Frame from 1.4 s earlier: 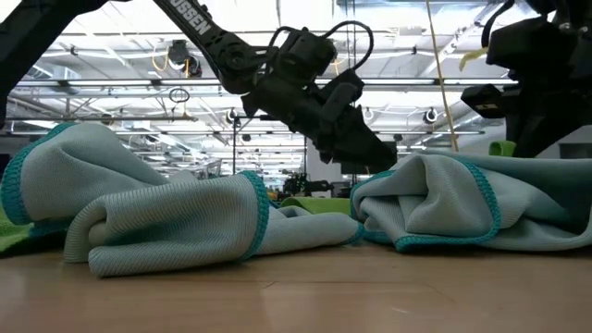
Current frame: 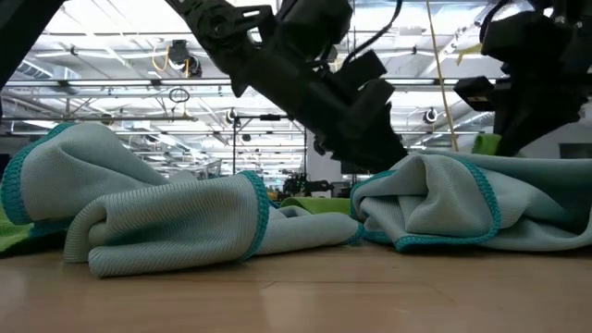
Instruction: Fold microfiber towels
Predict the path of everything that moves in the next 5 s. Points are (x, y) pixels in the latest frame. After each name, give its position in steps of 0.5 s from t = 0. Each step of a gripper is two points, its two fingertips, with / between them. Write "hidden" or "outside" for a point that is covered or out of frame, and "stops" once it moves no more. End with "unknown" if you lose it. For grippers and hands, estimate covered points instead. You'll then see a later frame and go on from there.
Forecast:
green microfiber towel: (422, 194) (424, 183) (426, 172) (429, 170) (428, 167) (427, 164) (426, 162) (424, 158) stops
robot's left gripper: (394, 166)/(414, 163) (376, 173)/(393, 172) (391, 163)/(410, 154) (400, 137)/(422, 128) (397, 138)/(421, 127) (397, 138)/(422, 127) (397, 138)/(422, 127) (397, 138)/(422, 127) (402, 127)/(427, 112) (403, 123)/(429, 106) (411, 129)/(433, 110)
robot's right gripper: (495, 150)/(495, 150) (451, 100)/(451, 100) (453, 64)/(453, 64) (469, 78)/(469, 78) (466, 73)/(466, 73) (461, 62)/(461, 62) (458, 56)/(458, 56) (450, 37)/(450, 37) stops

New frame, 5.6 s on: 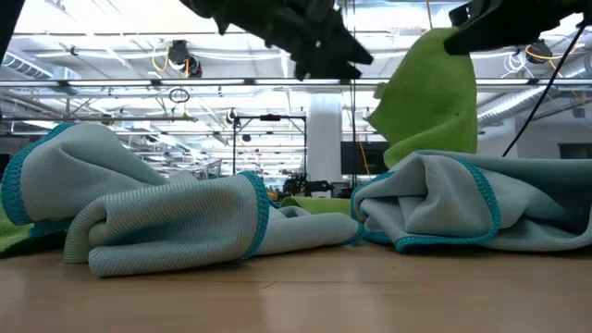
green microfiber towel: (417, 154) (420, 156) (424, 164) (428, 168) (430, 169) (439, 166) (439, 167) (445, 166) (455, 167) (462, 168) (462, 168)
robot's left gripper: (360, 77)/(370, 64) (389, 99)/(393, 79) (424, 66)/(415, 36) (415, 83)/(406, 55) (379, 100)/(384, 91) (410, 126)/(418, 116) (431, 119)/(440, 105) (408, 97)/(415, 81) (429, 115)/(439, 105) (443, 138)/(449, 127) (450, 157)/(454, 152)
robot's right gripper: (445, 44)/(445, 44) (444, 51)/(444, 51) (457, 78)/(457, 78) (465, 86)/(465, 86) (472, 85)/(472, 85) (502, 78)/(502, 78) (490, 82)/(490, 82) (526, 66)/(526, 66) (574, 79)/(574, 79) stops

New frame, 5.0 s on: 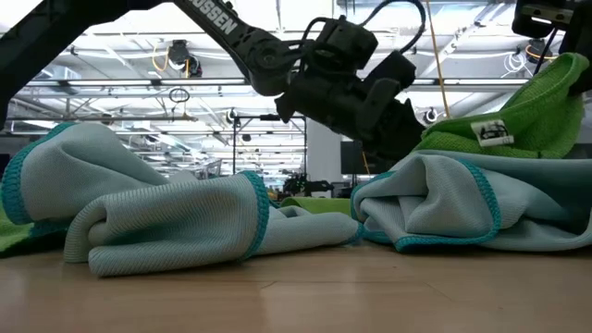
robot's left gripper: (450, 157)/(454, 152) (452, 160)/(452, 160) (432, 104)/(432, 104) (429, 112)/(429, 112) (420, 125)/(423, 120) (435, 103)/(443, 102) (433, 101)/(449, 105) (430, 129)/(456, 134) (429, 147)/(449, 154) (439, 136)/(444, 138) (440, 135)/(449, 140)
robot's right gripper: (570, 80)/(570, 80) (567, 80)/(567, 80) (563, 80)/(563, 80) (565, 114)/(565, 114) (566, 116)/(566, 116) (565, 115)/(565, 115) (565, 111)/(565, 111) (564, 102)/(564, 102) stops

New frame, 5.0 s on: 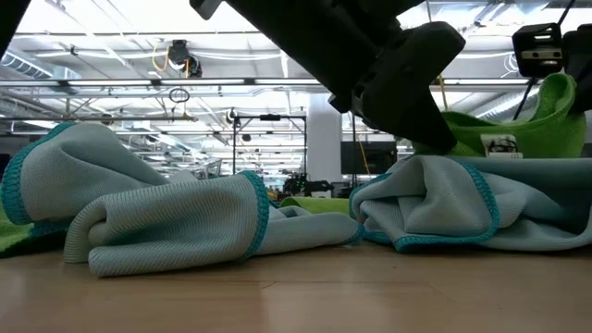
green microfiber towel: (463, 170) (464, 169) (466, 169) (474, 170) (483, 175) (487, 178) (488, 179) (484, 173) (475, 165) (454, 157) (443, 152)
robot's left gripper: (440, 135)/(449, 140) (450, 135)/(450, 135) (450, 135)/(451, 135) (453, 137)/(454, 137) (453, 138)/(454, 138) (454, 141)/(455, 141) (454, 142)/(455, 142) (452, 143)/(453, 143) (433, 118)/(449, 121) (365, 78)/(380, 87) (374, 105)/(392, 109)
robot's right gripper: (564, 100)/(564, 100) (559, 100)/(553, 100) (568, 99)/(535, 97) outside/(566, 77) outside outside outside outside (553, 66)/(553, 67) (502, 54)/(502, 54) (502, 58)/(502, 58)

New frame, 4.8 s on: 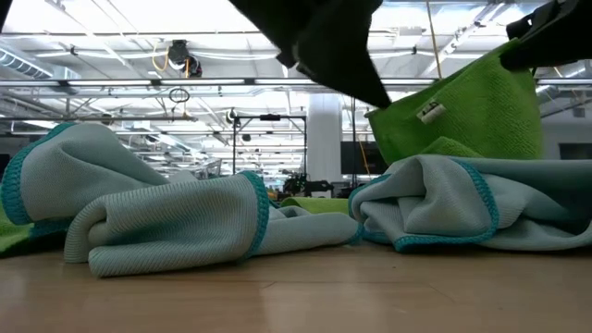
green microfiber towel: (442, 152) (443, 153) (447, 153) (448, 154) (448, 154) (448, 154) (449, 154) (431, 132) (408, 105) (386, 78) (370, 98)
robot's left gripper: (373, 95)/(387, 102) (373, 135)/(390, 134) (394, 138)/(409, 133) (388, 144)/(401, 140) (414, 111)/(421, 108) (381, 110)/(406, 119) (399, 129)/(414, 131) (404, 136)/(416, 138) (408, 118)/(409, 118) outside (330, 4)/(330, 4)
robot's right gripper: (502, 56)/(502, 56) (502, 58)/(502, 58) (510, 58)/(510, 58) (510, 58)/(510, 58) (513, 58)/(512, 59) (515, 58)/(514, 58) (515, 58)/(514, 58) (510, 59)/(509, 59) (495, 60)/(495, 60) outside outside

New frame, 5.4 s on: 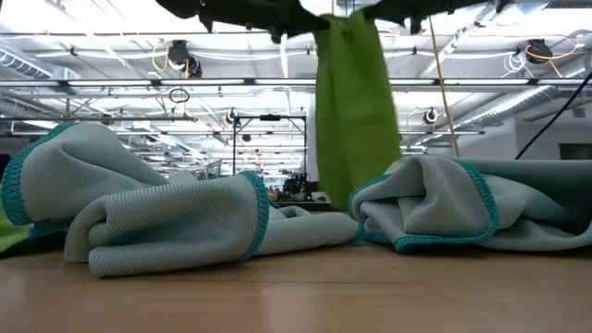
green microfiber towel: (357, 114) (366, 113) (321, 99) (322, 110) (358, 136) (360, 148) (354, 162) (356, 162) (371, 137) (356, 153) (334, 181)
robot's left gripper: (328, 28)/(328, 28) (340, 22)/(340, 22) (313, 5)/(313, 5) (313, 37)/(313, 37) (315, 71)/(315, 71) (314, 82)/(314, 81) (311, 106)/(311, 106) (308, 97)/(308, 97) outside (303, 117)/(303, 117) (280, 163)/(280, 163)
robot's right gripper: (364, 15)/(364, 15) outside (362, 10)/(362, 10) (357, 24)/(357, 24) (410, 62)/(410, 62) (425, 82)/(425, 83) (403, 112)/(403, 112) (410, 111)/(410, 111) (445, 25)/(445, 25) (413, 128)/(413, 129) (374, 161)/(374, 161)

